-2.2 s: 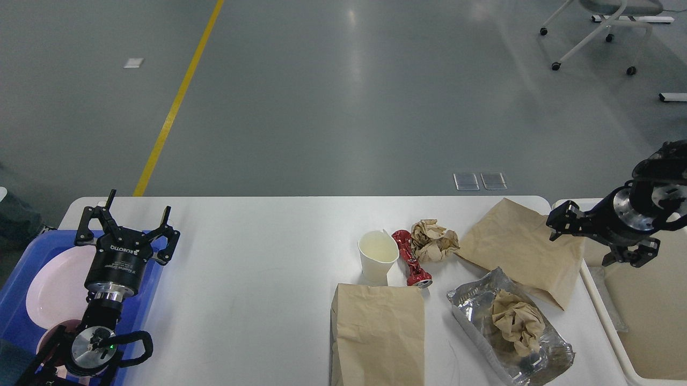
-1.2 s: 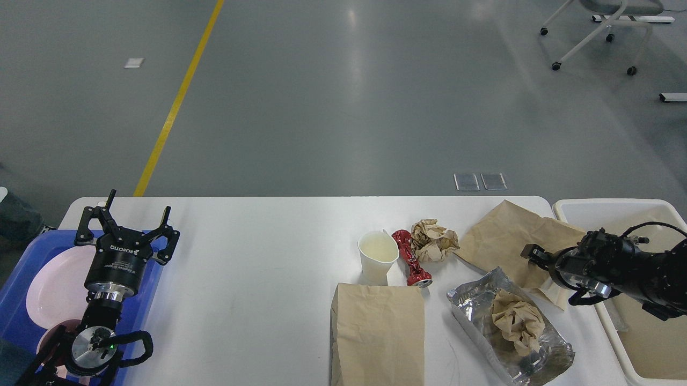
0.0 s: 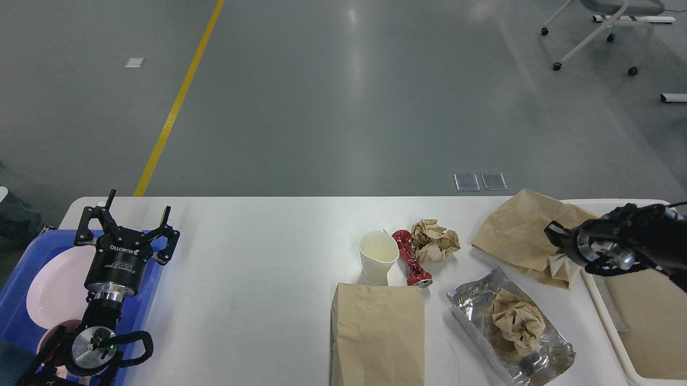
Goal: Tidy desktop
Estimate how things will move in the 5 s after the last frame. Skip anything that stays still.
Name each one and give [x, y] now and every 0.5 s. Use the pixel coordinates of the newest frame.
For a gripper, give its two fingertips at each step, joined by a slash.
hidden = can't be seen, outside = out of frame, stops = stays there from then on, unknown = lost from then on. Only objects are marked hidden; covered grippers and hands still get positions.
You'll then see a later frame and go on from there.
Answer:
flat brown paper bag: [532, 237] [569, 217] [617, 220] [661, 240] [657, 274] [644, 303] [642, 329] [641, 344] stops
robot's right gripper: [561, 253]/[561, 253] [616, 226]/[616, 226] [679, 231]/[679, 231] outside outside [680, 325]/[680, 325] [662, 305]/outside [635, 267]/[686, 288] [565, 201]/[623, 206] [503, 225]/[571, 220] [504, 223]/[574, 223]

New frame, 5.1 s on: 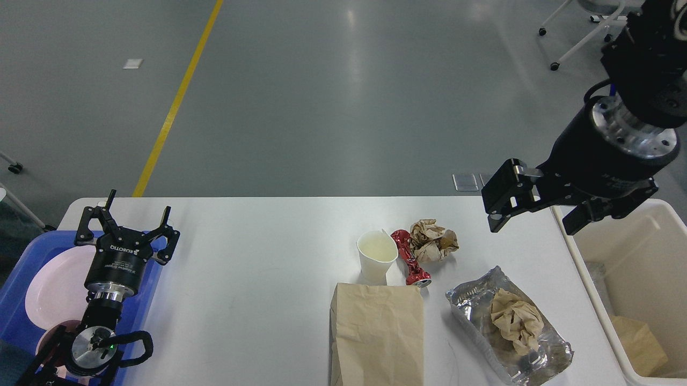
folded brown paper bag: [378, 337] [378, 337] [378, 337] [376, 339] [374, 343] [375, 348] [399, 330] [468, 263] [547, 212] [610, 225] [661, 272]
robot's right gripper: [497, 228]/[565, 228] [408, 287]/[460, 286] [331, 348]/[383, 345] [325, 346]/[371, 342] [360, 355]/[360, 354] [368, 364]/[368, 364] [381, 352]/[381, 352] [445, 277]/[445, 277] [546, 193]/[546, 193] [602, 219]/[602, 219] [663, 267]/[663, 267]

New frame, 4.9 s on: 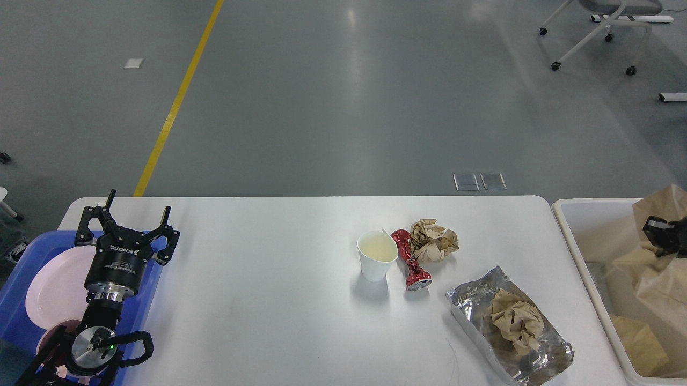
folded brown paper bag: [663, 262] [654, 305] [651, 303] [627, 303] [608, 294] stops
robot's right gripper: [662, 254]/[662, 254] [659, 298]/[659, 298] [646, 312]/[649, 314] [625, 294]/[670, 319] [612, 262]/[661, 280] [551, 229]/[607, 235] [534, 222]/[600, 226] [519, 222]/[588, 230] [559, 286]/[621, 310] [544, 360]/outside [544, 368]/outside

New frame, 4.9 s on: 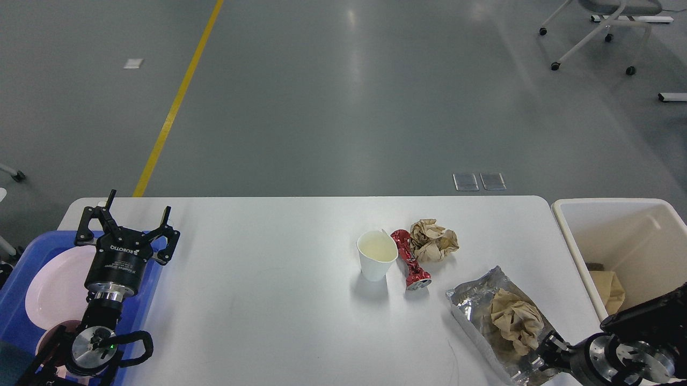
aluminium foil tray: [510, 328] [510, 328] [509, 329] [510, 328] [501, 302] [510, 250] [532, 239] [655, 258] [657, 274] [645, 303] [633, 319]
large crumpled brown paper: [517, 321] [517, 321] [516, 320] [517, 319] [496, 287] [494, 226] [512, 219] [646, 247] [642, 257] [617, 289] hidden
robot's right gripper: [545, 374]/outside [539, 367]/outside [534, 375]/[534, 375] [537, 374]/[537, 374] [545, 338]/[545, 338] [565, 282]/[565, 282] [602, 267]/[602, 267] outside outside [683, 336]/[683, 336] [658, 321]/outside

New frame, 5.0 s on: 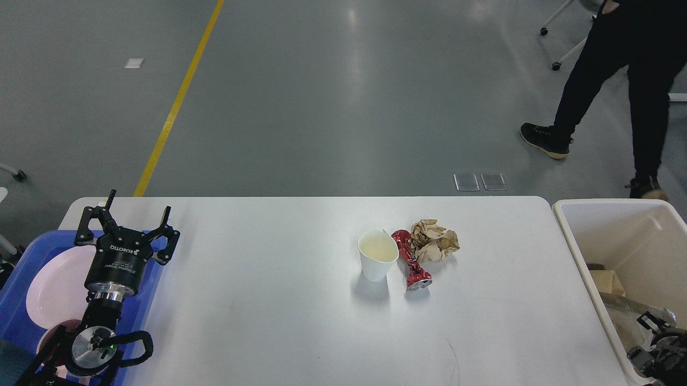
small crumpled brown paper ball: [434, 240] [434, 240] [434, 240] [434, 240] [434, 240] [434, 240] [434, 240] [434, 240] [434, 240] [434, 240] [449, 237]
robot's right gripper: [658, 321]/outside [660, 290]/outside [581, 220]/[637, 225] [520, 205]/[587, 203] [515, 228]/[587, 225] [486, 185]/[549, 185] [443, 194]/[488, 199] [420, 225]/[458, 233] [418, 241]/[453, 248] [433, 250]/[445, 253] [449, 251]/[449, 251]

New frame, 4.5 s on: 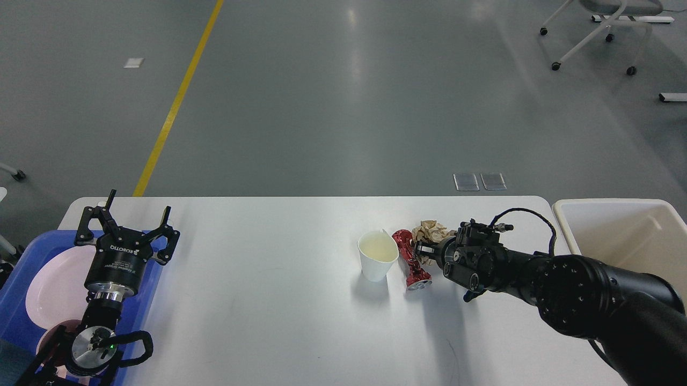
small crumpled brown paper ball: [434, 240] [450, 237] [467, 231] [494, 197] [519, 200] [609, 238] [672, 269] hidden hidden hidden hidden
robot's right gripper: [434, 251]/[444, 253] [449, 251]/[449, 251] [472, 245]/[472, 245] [520, 209]/[520, 209] [531, 214]/[531, 214] [627, 254]/[627, 254] [685, 304]/[685, 304] [652, 316]/[666, 323] [645, 308]/outside [652, 286]/outside [593, 236]/[651, 245]

